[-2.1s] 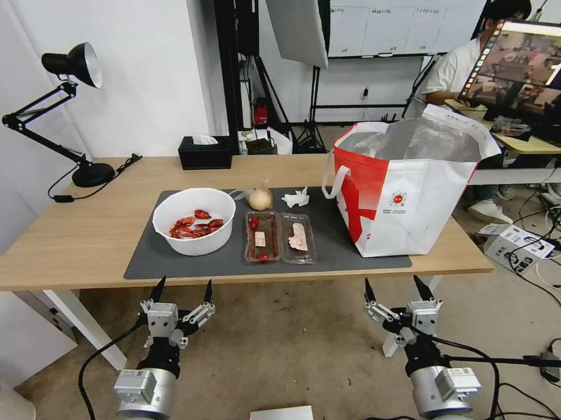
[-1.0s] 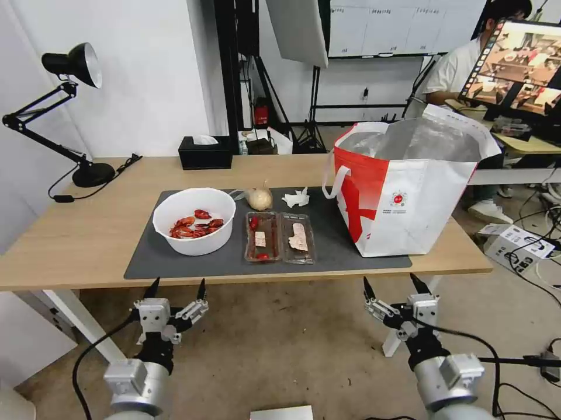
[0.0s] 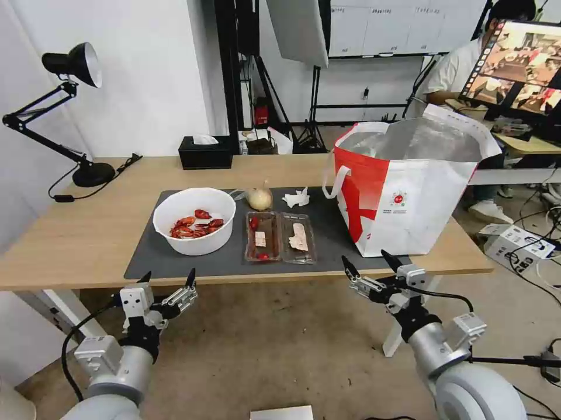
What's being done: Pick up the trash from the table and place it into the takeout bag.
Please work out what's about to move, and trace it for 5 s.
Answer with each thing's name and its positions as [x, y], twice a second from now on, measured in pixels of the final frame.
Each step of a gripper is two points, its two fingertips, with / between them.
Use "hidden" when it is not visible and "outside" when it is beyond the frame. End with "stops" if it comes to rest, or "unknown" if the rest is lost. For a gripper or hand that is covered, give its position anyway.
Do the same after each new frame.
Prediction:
clear plastic clamshell box: [280, 237] [280, 237] [280, 237] [280, 237] [280, 237] [280, 237] [280, 237] [280, 234] [280, 230] [273, 228] [264, 226]
robot's left gripper: [149, 275]/[194, 270] [149, 266]/[195, 263] [142, 268]/[188, 264] [135, 268]/[181, 263] [134, 271]/[180, 265] [134, 270]/[179, 265] [131, 271]/[177, 266] [129, 271]/[175, 266] [127, 272]/[174, 266] [123, 271]/[171, 266] [119, 273]/[167, 267]
robot's right gripper: [382, 253]/[344, 259] [361, 257]/[335, 243] [326, 267]/[313, 240] [306, 272]/[293, 243] [299, 268]/[285, 238] [295, 266]/[282, 237] [298, 265]/[285, 236] [299, 259]/[286, 230] [305, 242]/[284, 220] [308, 223]/[285, 203] [274, 232]/[247, 215]

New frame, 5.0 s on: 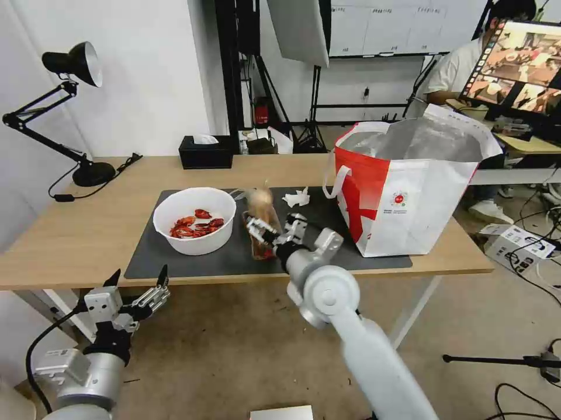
robot's left gripper: [119, 273]/[167, 267] [113, 274]/[162, 267] [112, 271]/[162, 265] [117, 270]/[166, 265] [121, 271]/[169, 266] [140, 267]/[185, 263] [184, 258]/[219, 256] [207, 251]/[236, 247] [223, 247]/[247, 238] [232, 249]/[256, 239] [239, 252]/[263, 240]
robot's right gripper: [274, 232]/[247, 215] [271, 242]/[245, 224] [278, 188]/[256, 192] [261, 204]/[257, 206] [261, 218]/[261, 219] [264, 219]/[263, 219] [249, 216]/[249, 216] [258, 214]/[258, 214] [265, 212]/[265, 212] [267, 217]/[267, 217] [268, 216]/[268, 216]

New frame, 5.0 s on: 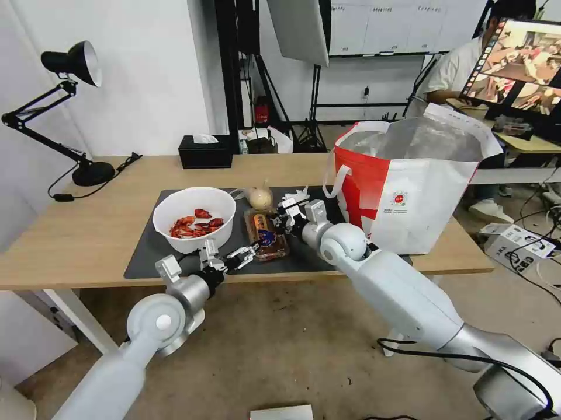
clear plastic clamshell box: [266, 234] [266, 234] [266, 234] [267, 234] [268, 232] [262, 221] [256, 211] [275, 162] [295, 113] [321, 77] [377, 91]
robot's left gripper: [239, 252]/[263, 240] [245, 254]/[267, 240] [251, 254]/[273, 240] [257, 250]/[268, 243] [263, 247]/[263, 247] [258, 244]/[258, 244] [248, 228]/[248, 228] [226, 185]/[226, 184] [248, 137]/[249, 137] [312, 99]/[312, 99] [369, 106]/[370, 106]
robot's right gripper: [268, 216]/[268, 216] [269, 217]/[269, 217] [270, 217]/[270, 217] [270, 216]/[270, 216] [272, 217]/[272, 217] [274, 206]/[274, 206] [318, 187]/[304, 190] [349, 231]/[317, 234] [396, 256]/[354, 264] [397, 276]/[355, 285] [382, 287]/[341, 298]

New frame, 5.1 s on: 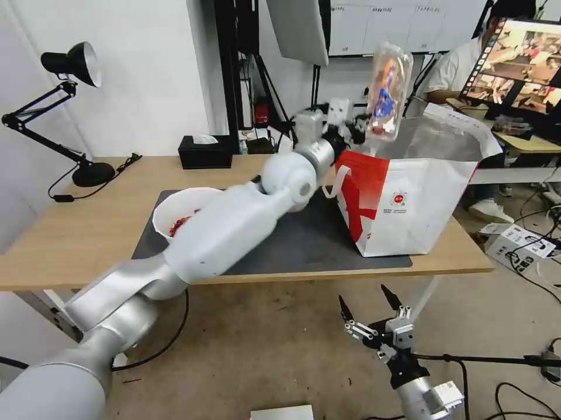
clear plastic clamshell box: [388, 94] [401, 108] [408, 116] hidden hidden hidden hidden hidden hidden hidden hidden
robot's left gripper: [371, 118]/[371, 118] [378, 135]/[378, 135] [385, 137]/[395, 140] [352, 120]/[386, 126] [252, 149]/[290, 160] [185, 199]/[226, 212] [157, 238]/[201, 246] [153, 261]/[197, 267] [157, 261]/[200, 267] [156, 266]/[198, 271] [157, 271]/[199, 276]
robot's right gripper: [382, 288]/[341, 299] [379, 289]/[339, 300] [377, 290]/[337, 301] [374, 290]/[334, 301] [373, 285]/[332, 298] [373, 287]/[333, 297] [389, 286]/[346, 294] [388, 287]/[346, 295] [379, 288]/[338, 297] [370, 277]/[329, 288] [349, 254]/[309, 266]

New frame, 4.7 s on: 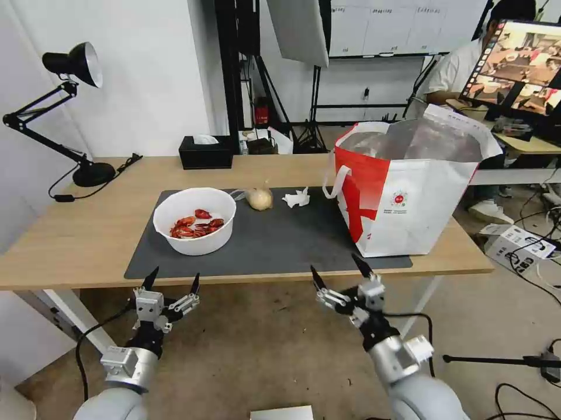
crumpled white tissue: [296, 198] [296, 198] [296, 198] [296, 198] [296, 198] [296, 198] hidden hidden [296, 193] [301, 184] [306, 175]
robot's left gripper: [156, 268]/[199, 273] [152, 274]/[195, 278] [150, 276]/[193, 281] [153, 281]/[196, 285] [155, 282]/[197, 287] [160, 283]/[202, 288] stops
robot's right gripper: [362, 267]/[322, 278] [327, 241]/[290, 255] [318, 200]/[283, 204] [321, 191]/[290, 191] [318, 194]/[288, 194] [317, 195]/[288, 196] [314, 191]/[285, 193] [311, 193]/[283, 195] [302, 198]/[289, 199] [297, 202]/[297, 202] [303, 182]/[303, 182]

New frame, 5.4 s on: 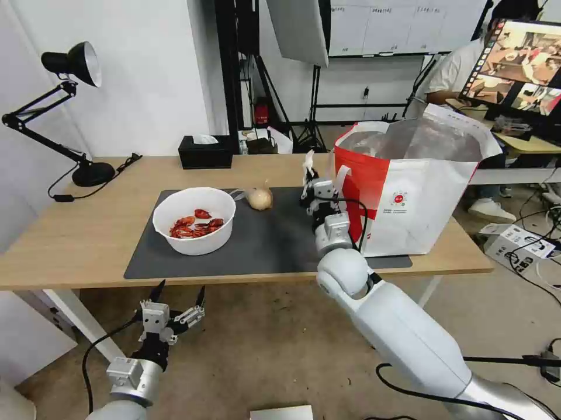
crumpled white tissue: [309, 168] [340, 150] [370, 133] hidden hidden hidden hidden hidden hidden hidden hidden
robot's right gripper: [308, 172]/[308, 172] [359, 105]/[359, 105] [391, 112]/[384, 111] [400, 117]/[368, 114] [369, 134]/[328, 135] [375, 194]/[336, 205] [394, 248]/[357, 258] [386, 278]/[350, 285] [379, 277]/[343, 285] [366, 269]/[331, 279] [333, 233]/[298, 248]

